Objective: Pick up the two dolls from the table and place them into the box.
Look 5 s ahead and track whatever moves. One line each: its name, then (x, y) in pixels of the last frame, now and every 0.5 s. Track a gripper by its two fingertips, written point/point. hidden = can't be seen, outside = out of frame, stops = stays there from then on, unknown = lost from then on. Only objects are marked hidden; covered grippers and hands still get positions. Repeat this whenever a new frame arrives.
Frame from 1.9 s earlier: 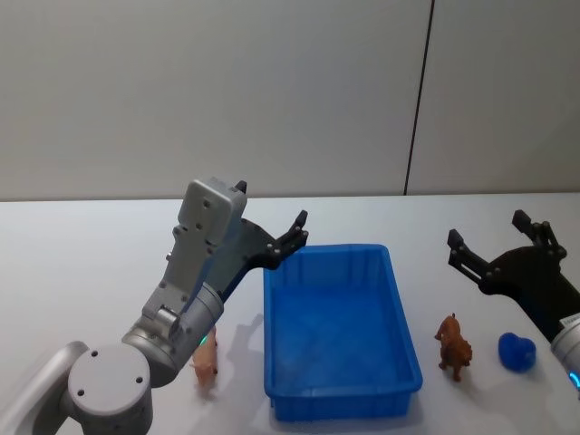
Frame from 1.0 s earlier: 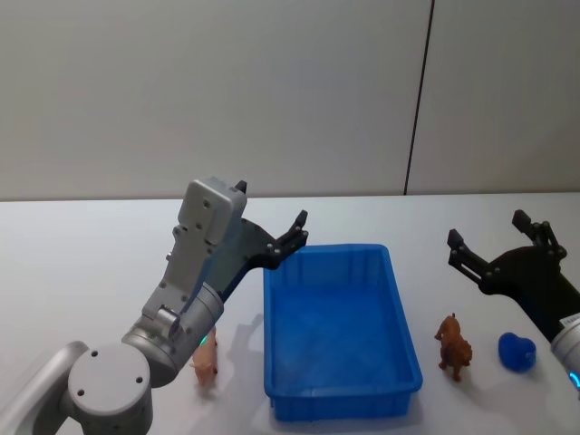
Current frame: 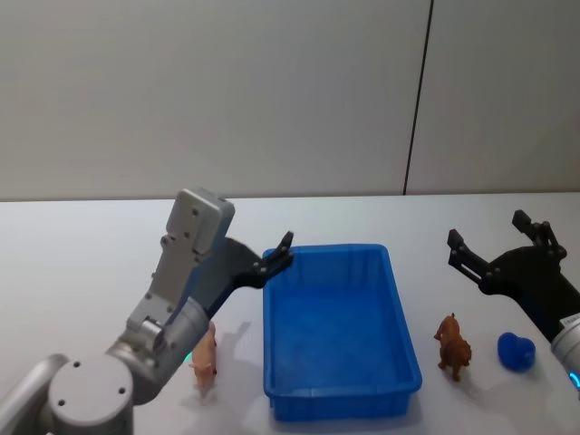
pink toy pig: (205, 353) (205, 353) (205, 353) (205, 353) (205, 353) (205, 353) (205, 353) (205, 353) (208, 340) (212, 335) (215, 327)
left gripper: (223, 202)/(290, 234) (190, 259)/(254, 286) (161, 321)/(220, 343) (157, 355)/(215, 377) (160, 349)/(218, 365) (163, 345)/(221, 360) (168, 341)/(224, 356) (177, 334)/(231, 349) (187, 337)/(230, 350) (193, 340)/(226, 349) (197, 339)/(221, 345)

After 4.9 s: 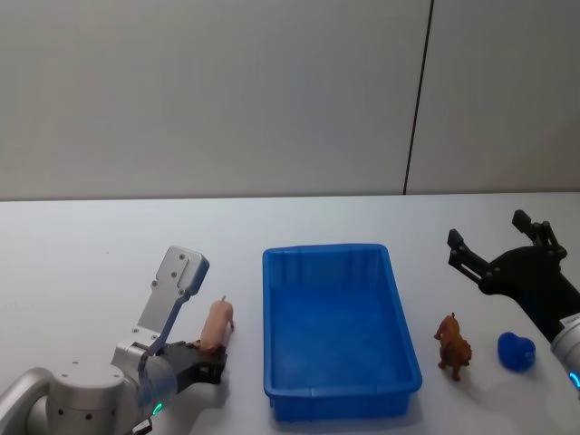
pink toy pig: (216, 332) (213, 309) (208, 266) (247, 254) (285, 243) (303, 275) (320, 308) (333, 334) stops
left gripper: (198, 343)/(222, 349) (193, 324)/(218, 327) (188, 282)/(216, 285) (225, 271)/(252, 276) (262, 259)/(289, 266) (282, 253)/(314, 271) (303, 247)/(339, 276) (309, 237)/(351, 274) (261, 212)/(311, 242) (204, 198)/(263, 221) (163, 194)/(227, 212)
right gripper: (452, 232)/(518, 213) (452, 232)/(518, 213) (452, 232)/(518, 213) (452, 232)/(518, 213) (452, 232)/(518, 213) (452, 232)/(518, 213) (452, 232)/(518, 213) (452, 232)/(518, 213) (452, 232)/(518, 213) (470, 234)/(536, 216) (507, 271)/(558, 254)

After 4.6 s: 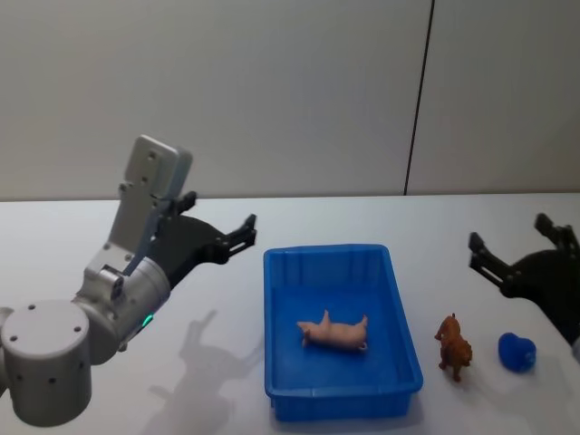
left gripper: (192, 196)/(253, 217) (155, 193)/(221, 210) (125, 191)/(195, 205) (120, 191)/(190, 204) stops
right gripper: (474, 235)/(540, 217) (515, 280)/(562, 263) (546, 320)/(578, 303) (537, 336)/(578, 320) (521, 346)/(572, 331) (495, 348)/(553, 333) (483, 345)/(540, 330) (484, 346)/(541, 331) (484, 347)/(541, 331) (483, 345)/(538, 330) (481, 345)/(527, 332)

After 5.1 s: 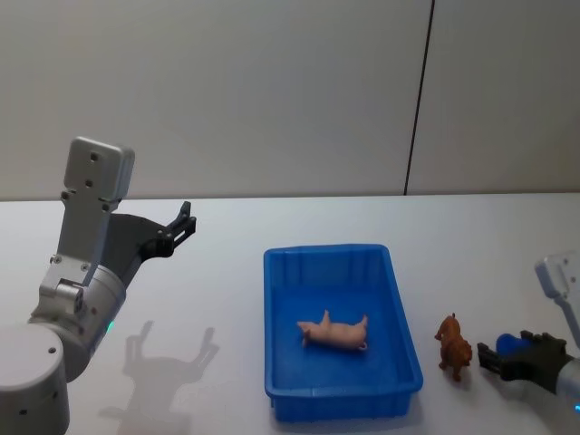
blue toy duck: (514, 351) (509, 350) (512, 328) (494, 270) (440, 218) (403, 219) (379, 256) (365, 340) (364, 369) stops
right gripper: (480, 345)/(524, 333) (486, 343)/(517, 334) (489, 322)/(517, 314) (471, 264)/(496, 255) (418, 212)/(439, 203) (382, 212)/(401, 200) (357, 247)/(376, 231) (337, 276)/(365, 253) (334, 285)/(375, 256) (363, 277)/(410, 250) (397, 289)/(447, 268)

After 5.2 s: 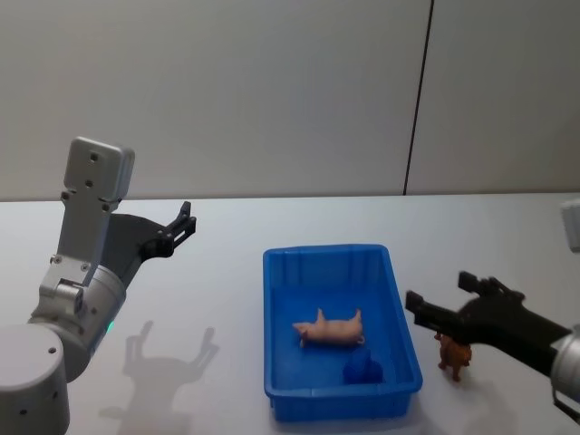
brown toy lion: (453, 346) (453, 346) (453, 346) (453, 346) (453, 346) (453, 346) (452, 339) (451, 333) (459, 300) (440, 240) (392, 230)
right gripper: (410, 296)/(462, 277) (445, 343)/(503, 324) (459, 364)/(517, 343) (447, 364)/(502, 342) (435, 364)/(488, 342) (423, 364)/(473, 342) (429, 356)/(470, 337) (435, 348)/(468, 333) (446, 316)/(475, 304) (427, 260)/(456, 246) (382, 253)/(413, 237)

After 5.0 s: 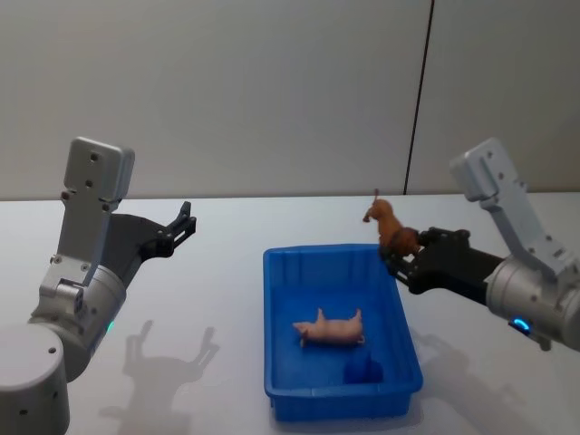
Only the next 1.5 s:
pink toy pig: (330, 330) (326, 326) (318, 318) (317, 315)
brown toy lion: (392, 230) (374, 281) (354, 342) (330, 357)
right gripper: (382, 253)/(413, 237) (362, 283)/(396, 263) (351, 306)/(390, 278) (350, 309)/(395, 277)

